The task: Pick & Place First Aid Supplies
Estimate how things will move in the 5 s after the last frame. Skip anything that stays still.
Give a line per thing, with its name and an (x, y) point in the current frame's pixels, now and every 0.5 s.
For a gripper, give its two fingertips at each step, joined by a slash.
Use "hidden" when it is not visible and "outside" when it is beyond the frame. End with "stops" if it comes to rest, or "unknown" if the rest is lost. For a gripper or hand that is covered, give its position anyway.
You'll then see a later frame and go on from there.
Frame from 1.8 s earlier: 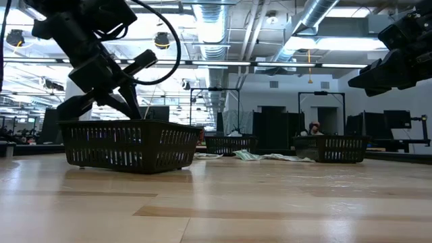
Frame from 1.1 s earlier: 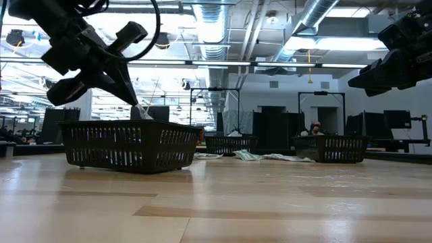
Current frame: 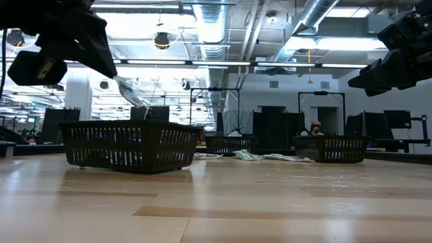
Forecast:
robot's left gripper: (113, 71)/(113, 72) (106, 76)/(106, 77) (111, 77)/(103, 86) outside/(121, 3) (172, 14)/(166, 15) (187, 45)/(184, 47) (190, 65)/(189, 67) (194, 74)/(196, 75) (191, 85)/(193, 85) (181, 113)/(182, 109) (181, 119)/(180, 116)

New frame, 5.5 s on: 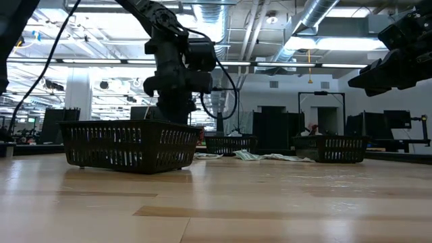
white bandage roll: hidden hidden hidden hidden hidden hidden hidden hidden hidden (200, 138) (203, 113)
robot's left gripper: (181, 137)/(179, 136) (194, 136)/(190, 136) (198, 141)/(193, 142) (191, 149)/(183, 151) (193, 148)/(186, 151) (192, 153)/(185, 155) (192, 153)/(186, 155) (190, 154)/(188, 154) (191, 148)/(190, 148) (194, 128)/(194, 128) (197, 101)/(197, 101)

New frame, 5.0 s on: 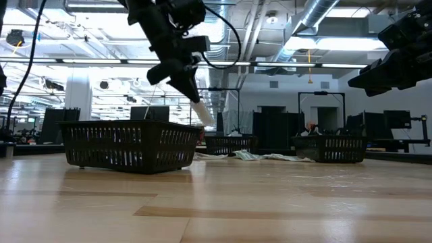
white bandage roll: (203, 113) (179, 110) (159, 109) (158, 116) (158, 119) hidden hidden hidden hidden hidden hidden
robot's left gripper: (197, 101)/(197, 101) (181, 77)/(181, 77) (155, 99)/(155, 99) (157, 102)/(157, 102) (158, 111)/(158, 112) (161, 108)/(160, 111) (179, 102)/(175, 104) (185, 121)/(179, 122) (180, 138)/(174, 139) (181, 147)/(174, 148) (178, 154)/(172, 154)

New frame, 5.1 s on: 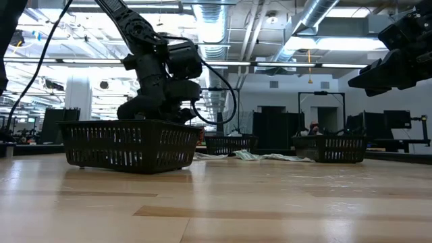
small white sachet: hidden hidden (190, 158) (191, 155) (204, 132) (215, 109) (219, 85) (223, 72) (226, 65) (231, 59) (230, 97)
robot's left gripper: (178, 154)/(172, 154) (177, 159)/(170, 160) (175, 160)/(171, 161) (174, 159)/(174, 159) (194, 132)/(193, 132) (206, 116)/(206, 116) (213, 89)/(213, 89) (218, 76)/(219, 76) (221, 69)/(222, 69) (228, 62)/(228, 62) (229, 99)/(229, 99)
robot's right gripper: (350, 84)/(349, 84) (350, 84)/(349, 84) (350, 84)/(349, 84) (350, 84)/(349, 84) (350, 84)/(349, 84) (350, 84)/(349, 84) (350, 84)/(349, 84) (338, 85)/(338, 85) (333, 57)/(333, 57) (335, 28)/(335, 28) (331, 46)/(331, 46)

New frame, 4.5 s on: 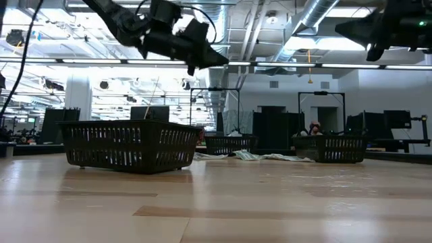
small white sachet: (231, 59) (230, 97) (230, 112) hidden hidden hidden hidden hidden hidden hidden hidden
black plastic basket: (130, 146) (130, 146) (130, 146) (130, 146) (130, 146) (130, 146) (130, 146) (130, 146) (130, 146) (130, 146) (138, 140)
robot's left gripper: (228, 62)/(228, 62) (229, 99)/(229, 99) (228, 113)/(229, 113) (227, 114)/(229, 113) (221, 109)/(223, 108) (198, 106)/(197, 105) (194, 111)/(189, 111) (179, 127)/(169, 128) (180, 128)/(169, 130) (183, 132)/(167, 137) (179, 153)/(160, 160)
robot's right gripper: (335, 28)/(335, 28) (331, 46)/(331, 46) (330, 60)/(330, 60) stops

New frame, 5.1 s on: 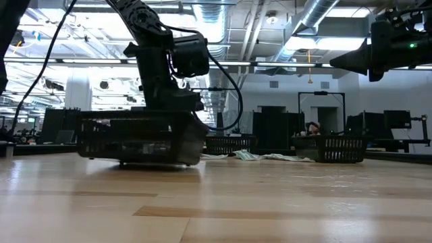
black plastic basket: (140, 138) (145, 139) (145, 146) stops
robot's left gripper: (180, 152)/(161, 159) (181, 150)/(162, 157) (180, 142)/(161, 149) (181, 139)/(160, 146) (183, 140)/(162, 146) (185, 144)/(165, 151) (185, 151)/(165, 158) (184, 152)/(167, 157) (181, 153)/(171, 156) (180, 157)/(171, 160) (174, 160)/(172, 160)

